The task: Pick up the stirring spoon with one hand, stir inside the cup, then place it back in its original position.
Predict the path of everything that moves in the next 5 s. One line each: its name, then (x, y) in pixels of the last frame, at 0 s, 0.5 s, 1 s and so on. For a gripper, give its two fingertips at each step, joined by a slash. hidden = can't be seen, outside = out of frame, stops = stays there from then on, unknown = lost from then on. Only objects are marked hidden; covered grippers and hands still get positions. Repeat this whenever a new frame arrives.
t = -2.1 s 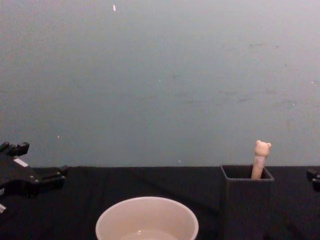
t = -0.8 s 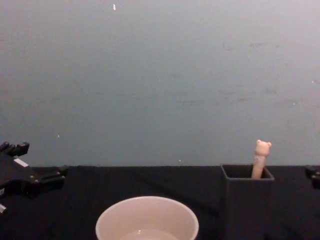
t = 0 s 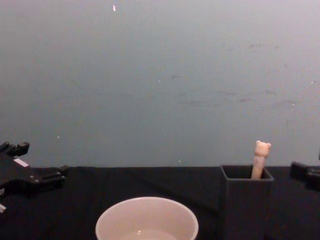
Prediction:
metal spoon with bear-shaped beige handle: (253, 193) (253, 193) (253, 193) (253, 193) (253, 192) (254, 192) (257, 189) (255, 182) (254, 174) (253, 135) (234, 103)
robot's right gripper: (296, 170)/outside (260, 159)/(288, 147) (247, 159)/(275, 149) (246, 158)/(274, 149) (246, 158)/(273, 149) (251, 156)/(267, 150) (258, 154)/(264, 152) (258, 154)/(264, 152) (256, 141)/(262, 139) (263, 92)/(269, 91) (252, 45)/(258, 45)

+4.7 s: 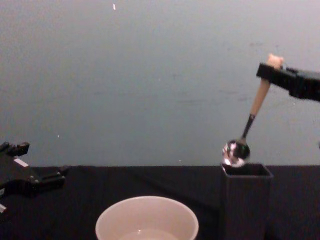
metal spoon with bear-shaped beige handle: (253, 113) (222, 96) (180, 126) (157, 167) (140, 197) (136, 195) (143, 191) (162, 192) (158, 204) (136, 210) (134, 202)
robot's right gripper: (262, 70)/(269, 70) (236, 45)/(243, 45) (182, 79)/(189, 78) (157, 119)/(163, 115) (133, 151)/(138, 145) (123, 158)/(130, 153) (137, 143)/(144, 138) (159, 147)/(165, 142) (153, 162)/(159, 156) (123, 169)/(130, 162) (118, 161)/(125, 155)

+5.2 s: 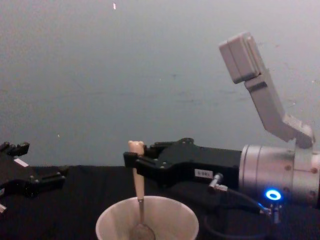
metal spoon with bear-shaped beige handle: (140, 197) (152, 201) (148, 205) (140, 204) (152, 191) (170, 201) (158, 204) (166, 199) (165, 199) (166, 192) (169, 185)
robot's right gripper: (129, 158)/(135, 153) (153, 166)/(160, 160) (149, 167)/(156, 161) (136, 167)/(143, 161) (155, 151)/(162, 146) (172, 162)/(178, 156) (154, 162)/(161, 157) (161, 156)/(168, 151) (168, 164)/(174, 159) (169, 150)/(176, 146) (172, 147)/(179, 144)

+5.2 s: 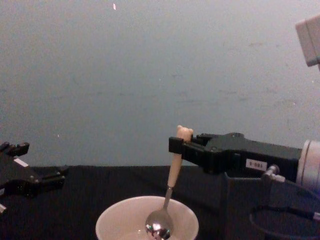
metal spoon with bear-shaped beige handle: (170, 184) (187, 154) (216, 122) (244, 106) (259, 113) (258, 137) (252, 160) (250, 176) (249, 189) stops
robot's right gripper: (174, 144)/(181, 141) (192, 114)/(199, 112) (229, 80)/(236, 79) (258, 61)/(265, 61) (272, 70)/(279, 69) (266, 96)/(273, 95) (257, 121)/(263, 121) (253, 142)/(259, 142) (252, 154)/(259, 153) stops

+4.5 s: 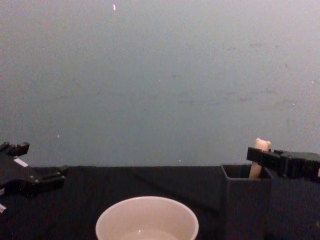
robot's right gripper: (253, 154)/(259, 154) (253, 154)/(259, 153) (253, 148)/(260, 147) (253, 148)/(260, 147) (245, 148)/(264, 146) (241, 149)/(270, 146) (256, 104)/(292, 100) (289, 139)/outside (287, 178)/outside stops

